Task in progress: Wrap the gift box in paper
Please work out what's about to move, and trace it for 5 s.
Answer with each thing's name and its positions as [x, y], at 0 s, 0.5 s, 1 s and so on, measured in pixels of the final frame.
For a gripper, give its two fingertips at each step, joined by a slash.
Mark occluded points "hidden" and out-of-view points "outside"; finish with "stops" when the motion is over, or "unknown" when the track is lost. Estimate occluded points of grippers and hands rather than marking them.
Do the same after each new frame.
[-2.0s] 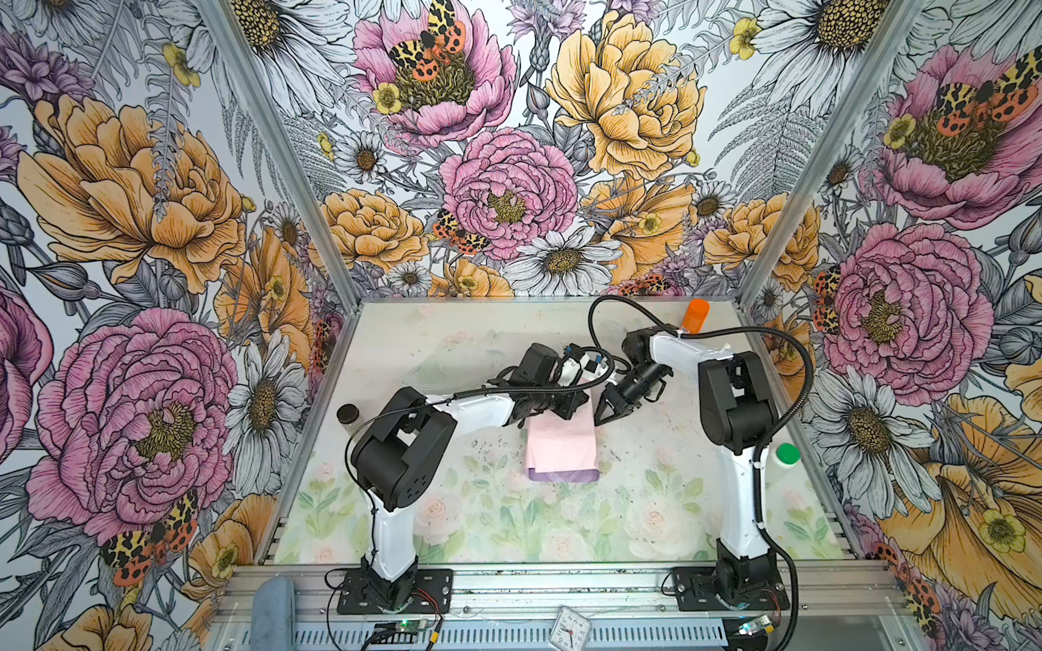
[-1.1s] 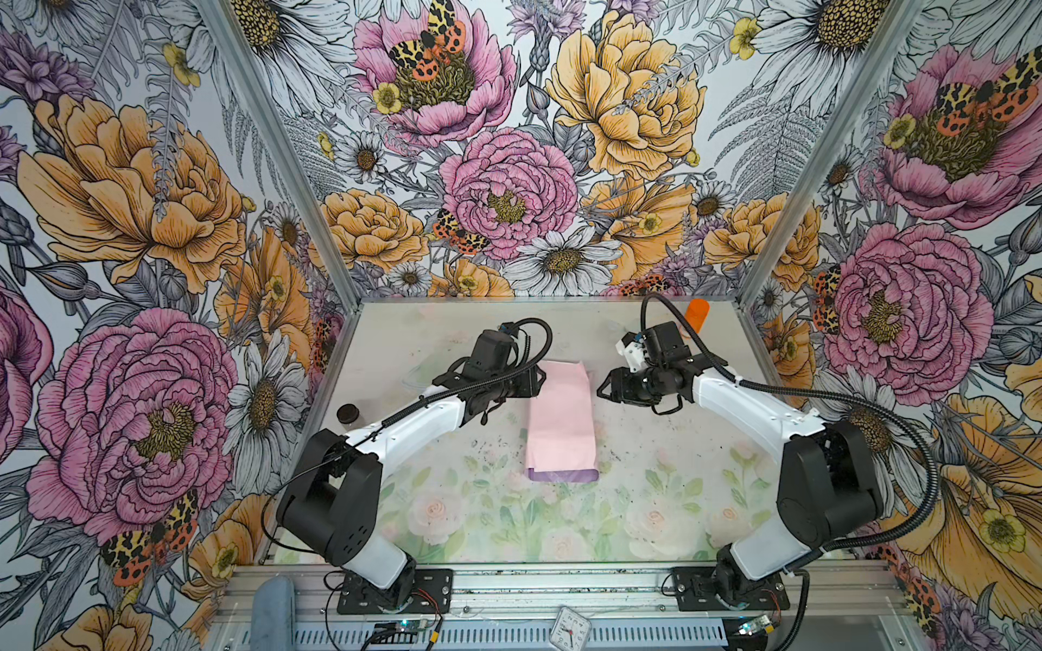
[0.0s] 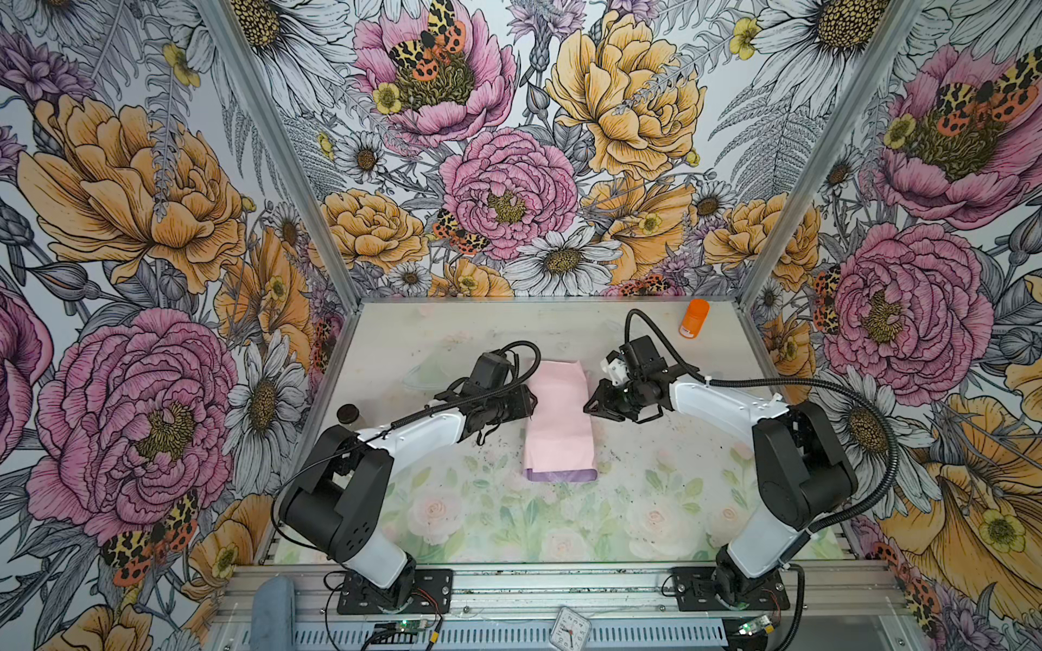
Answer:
robot's left gripper: [519, 405]/[536, 401] [519, 405]/[536, 400] [526, 406]/[538, 402] [528, 396]/[542, 392] [507, 409]/[528, 407] [512, 426]/[535, 427] [513, 440]/[535, 443] [510, 441]/[531, 444] [516, 444]/[532, 446] [522, 435]/[533, 437] [524, 435]/[536, 437]
robot's right gripper: [584, 410]/[590, 412] [585, 414]/[595, 418] [584, 417]/[587, 418] [577, 407]/[587, 411] [584, 417]/[602, 416] [574, 437]/[593, 431] [574, 447]/[592, 440] [574, 444]/[591, 438] [579, 442]/[596, 438] [578, 446]/[596, 441] [586, 434]/[598, 432]

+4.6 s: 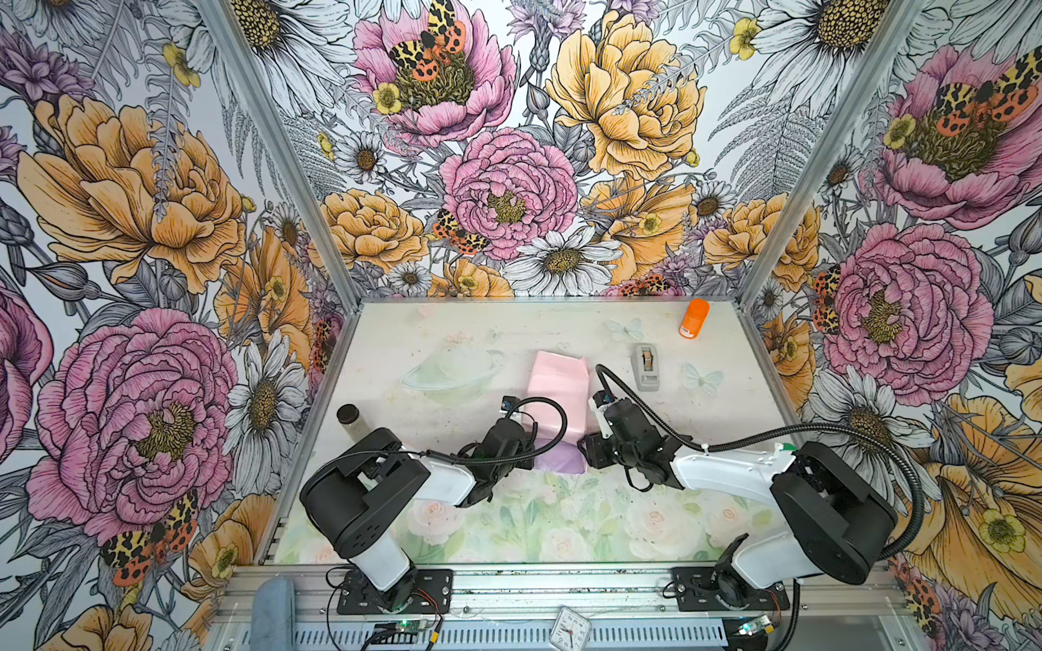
robot's left gripper: [524, 435]/[533, 436] [523, 434]/[537, 437] [529, 438]/[534, 439] [532, 439]/[536, 439] [537, 439]/[538, 439] [519, 423]/[536, 424] [499, 440]/[513, 440] [511, 428]/[531, 433] [549, 386]/[564, 417] [555, 399]/[563, 432] [557, 400]/[564, 427]
robot's right gripper: [579, 444]/[597, 440] [586, 433]/[598, 431] [584, 434]/[596, 431] [583, 431]/[592, 430] [586, 427]/[590, 427] [583, 424]/[599, 421] [607, 428]/[623, 428] [599, 433]/[613, 433] stops

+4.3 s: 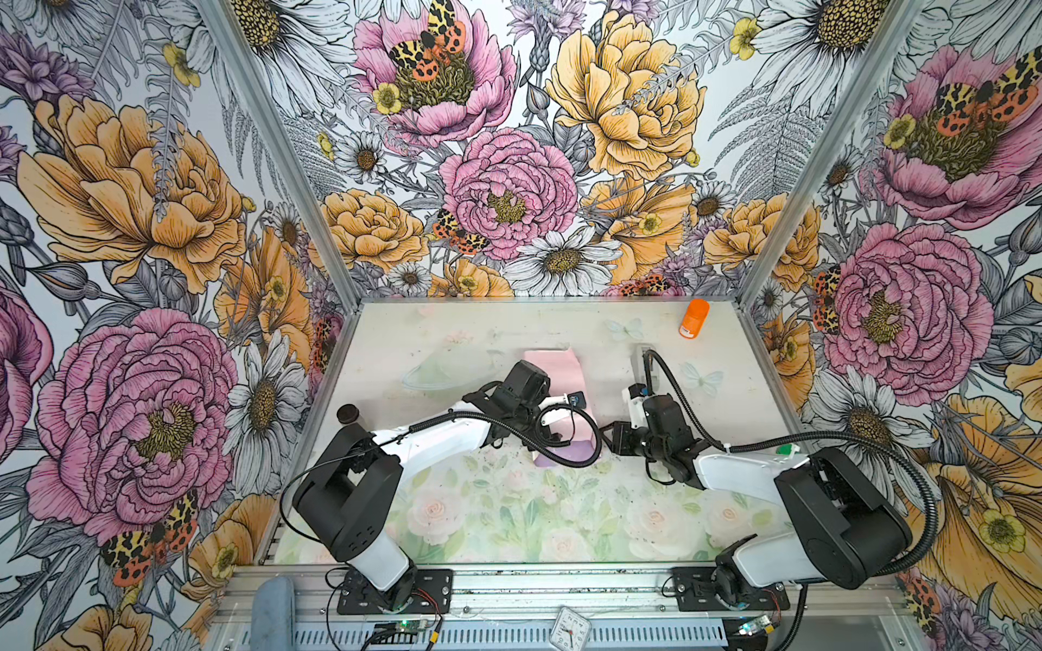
robot's left gripper: [551, 402]/[559, 435] [556, 401]/[563, 432] [558, 402]/[564, 426] [557, 402]/[563, 423] [557, 402]/[563, 423] [557, 402]/[563, 422] [557, 402]/[563, 422] [557, 402]/[563, 422] [558, 402]/[564, 422] [555, 397]/[566, 421] [511, 381]/[532, 392]
robot's right gripper: [600, 431]/[612, 432] [599, 434]/[611, 435] [598, 429]/[609, 430] [590, 433]/[597, 433] [576, 437]/[582, 437] [573, 435]/[578, 435] [576, 435]/[580, 434] [569, 437]/[574, 437] [571, 438]/[572, 438] [577, 449]/[586, 448] [603, 417]/[618, 417]

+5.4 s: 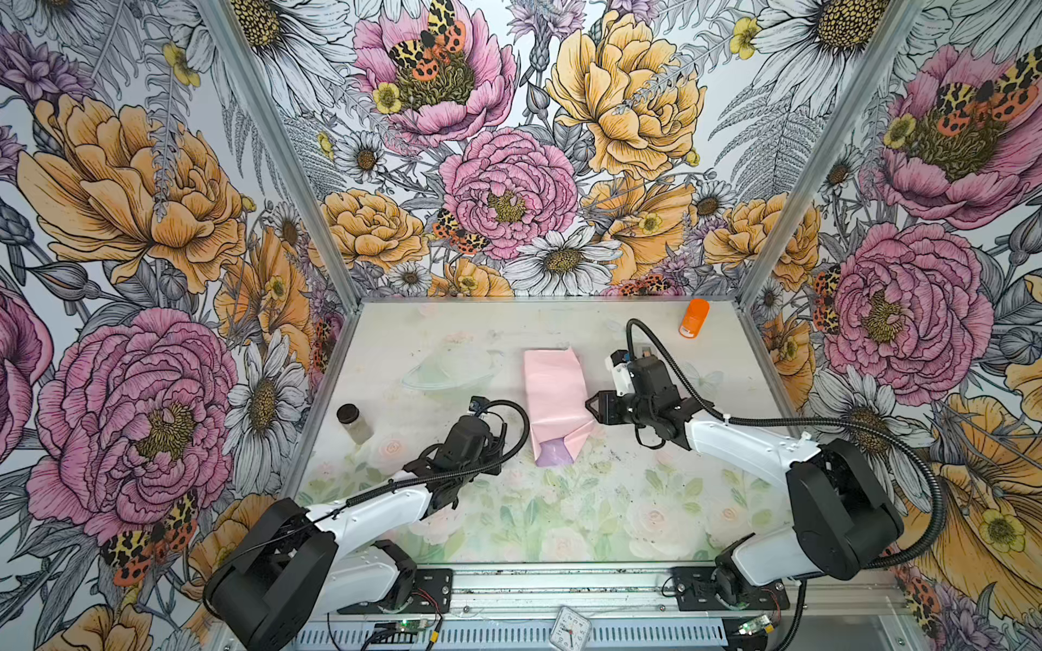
robot's left gripper: [488, 440]/[503, 442] [525, 448]/[535, 450] [541, 439]/[550, 442] stops
robot's right gripper: [587, 405]/[601, 404] [584, 410]/[597, 409] [581, 410]/[594, 409] [579, 410]/[591, 409] [585, 410]/[597, 409] [585, 448]/[587, 448] [569, 456]/[569, 456] [568, 444]/[568, 444] [571, 444]/[571, 444] [572, 438]/[572, 438] [569, 434]/[569, 434]

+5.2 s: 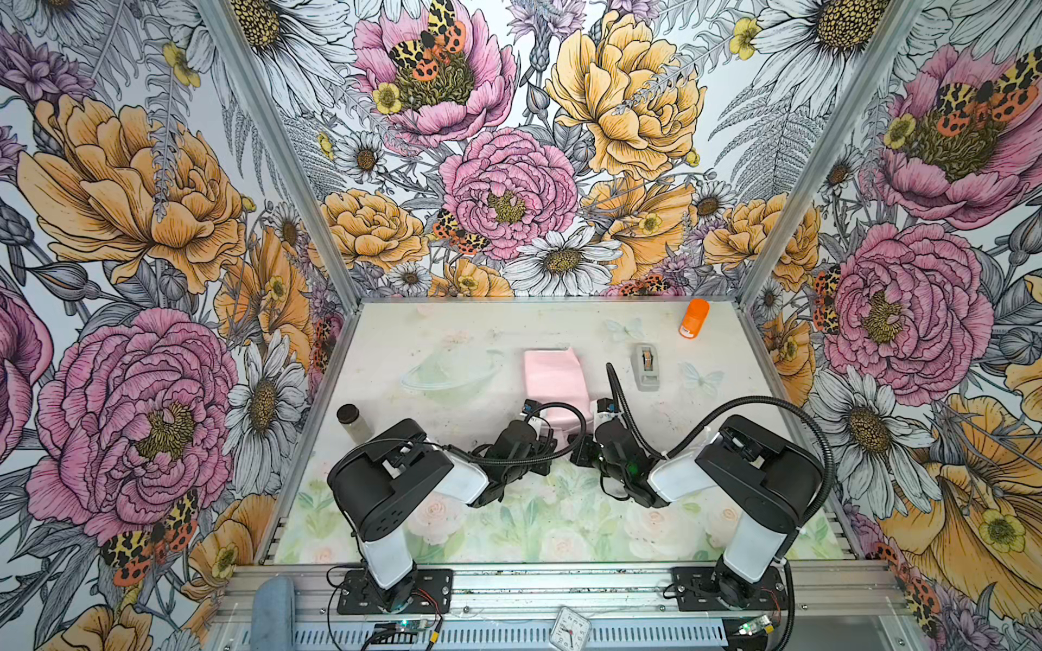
robot's left gripper: [548, 441]/[556, 443] [548, 441]/[557, 443] [549, 441]/[558, 444] [549, 440]/[558, 443] [553, 426]/[569, 433] [530, 416]/[553, 431] [503, 420]/[527, 429] [504, 423]/[527, 431] [506, 425]/[529, 433] [522, 433]/[538, 440] [549, 452]/[554, 455]
robot's right gripper: [571, 437]/[571, 437] [568, 436]/[568, 436] [565, 448]/[565, 448] [567, 457]/[567, 457] [579, 442]/[587, 443] [603, 429]/[614, 431] [584, 450]/[587, 450] [575, 442]/[575, 442] [572, 435]/[572, 435] stops

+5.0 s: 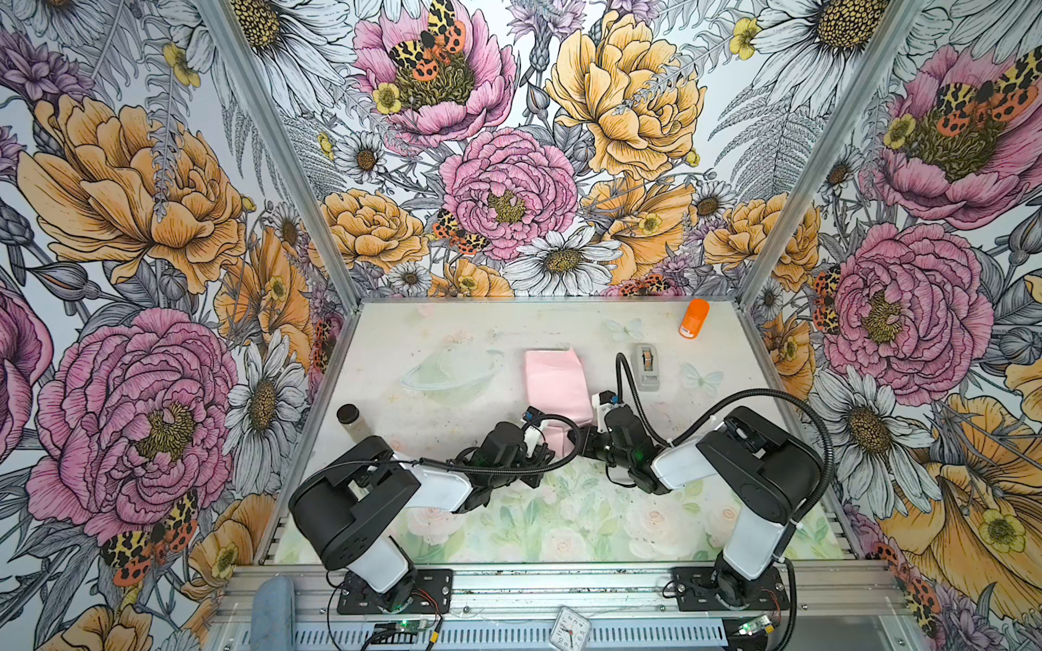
robot's left gripper: [549, 452]/[554, 455] [561, 444]/[566, 446] [564, 444]/[569, 447] [562, 443]/[563, 443] [562, 442]/[563, 443] [561, 442]/[563, 443] [563, 442]/[565, 443] stops

